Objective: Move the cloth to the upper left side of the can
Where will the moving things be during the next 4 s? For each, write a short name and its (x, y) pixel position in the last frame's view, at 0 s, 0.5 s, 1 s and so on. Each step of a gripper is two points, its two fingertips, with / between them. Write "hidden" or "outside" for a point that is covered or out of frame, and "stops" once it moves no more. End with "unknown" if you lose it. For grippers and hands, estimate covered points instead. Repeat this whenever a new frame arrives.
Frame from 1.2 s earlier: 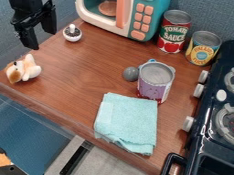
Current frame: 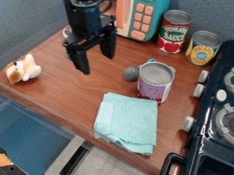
light blue cloth: (127, 122) (127, 122) (127, 122) (124, 121) (102, 108) (81, 90) (79, 68) (93, 59) (105, 55)
purple cherry can: (155, 83) (155, 83) (155, 83) (155, 82) (154, 80) (153, 77) stops
black robot gripper: (86, 74)/(110, 58) (105, 98)/(130, 84) (116, 117)/(143, 105) (113, 122)/(138, 111) (91, 110)/(112, 97) (70, 92)/(87, 78) (72, 69)/(86, 57) (86, 61)/(100, 50) (98, 56)/(112, 46)

